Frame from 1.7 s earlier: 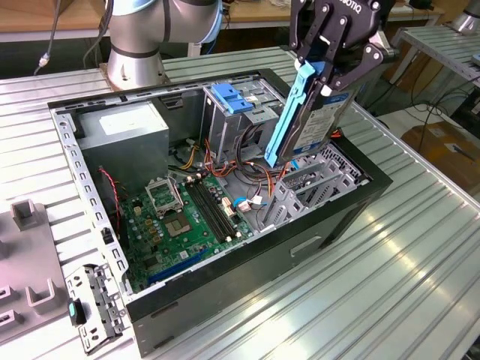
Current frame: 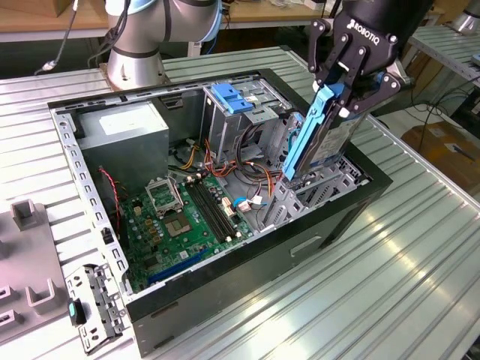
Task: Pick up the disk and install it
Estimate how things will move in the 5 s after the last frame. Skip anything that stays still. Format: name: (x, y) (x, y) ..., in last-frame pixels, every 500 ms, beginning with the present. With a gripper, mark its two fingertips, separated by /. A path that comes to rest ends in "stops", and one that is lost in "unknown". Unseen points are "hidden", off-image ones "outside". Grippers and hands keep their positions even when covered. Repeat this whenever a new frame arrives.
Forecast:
hard drive in blue caddy: (327, 136) (326, 138) (325, 141) (324, 143) (323, 145) (323, 145) (312, 173) (301, 200) stops
gripper: (318, 111)/(332, 124) (320, 117)/(334, 130) (318, 117)/(331, 130) (316, 119)/(330, 132) (315, 121)/(329, 134) (315, 122)/(328, 134) (315, 122)/(328, 134) (312, 123)/(329, 139) (309, 129)/(326, 144) (310, 138)/(320, 147) (313, 149)/(313, 149)

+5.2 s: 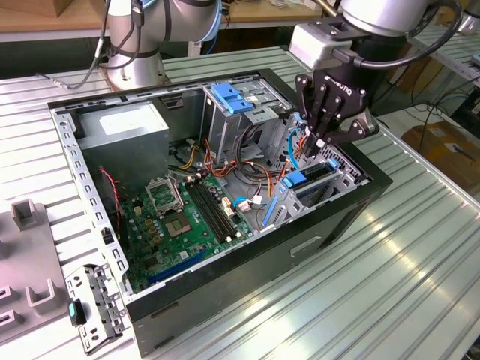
gripper: (312, 151)/(313, 151) (310, 157)/(311, 157) (308, 163)/(308, 163) (307, 164)/(308, 164) (307, 164)/(308, 164) (307, 164)/(308, 164) (315, 161)/(315, 161) (319, 159)/(319, 159) (319, 158)/(320, 158) (326, 153)/(326, 154) (329, 151)/(329, 152)

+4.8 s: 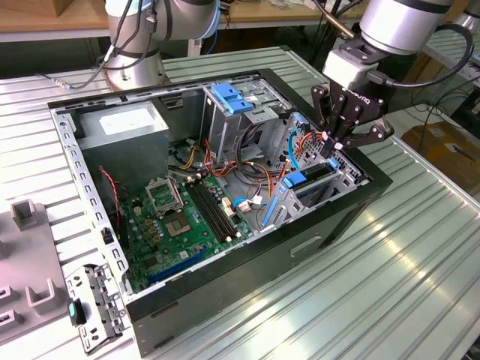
gripper: (329, 152)/(329, 152) (330, 149)/(330, 149) (331, 147)/(332, 147) (334, 144)/(334, 144) (337, 142)/(338, 142) (339, 140)/(339, 140) (340, 136)/(341, 136) (342, 133)/(342, 134) (343, 130)/(344, 130) (346, 127)/(346, 127) (348, 124)/(348, 124)

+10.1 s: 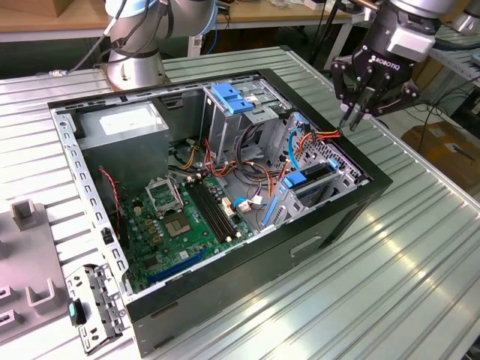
gripper: (344, 121)/(353, 125) (344, 122)/(353, 125) (345, 119)/(353, 122) (343, 121)/(352, 123) (341, 124)/(352, 126) (339, 126)/(352, 128) (336, 129)/(349, 131) (334, 131)/(346, 133) (341, 127)/(345, 128) stops

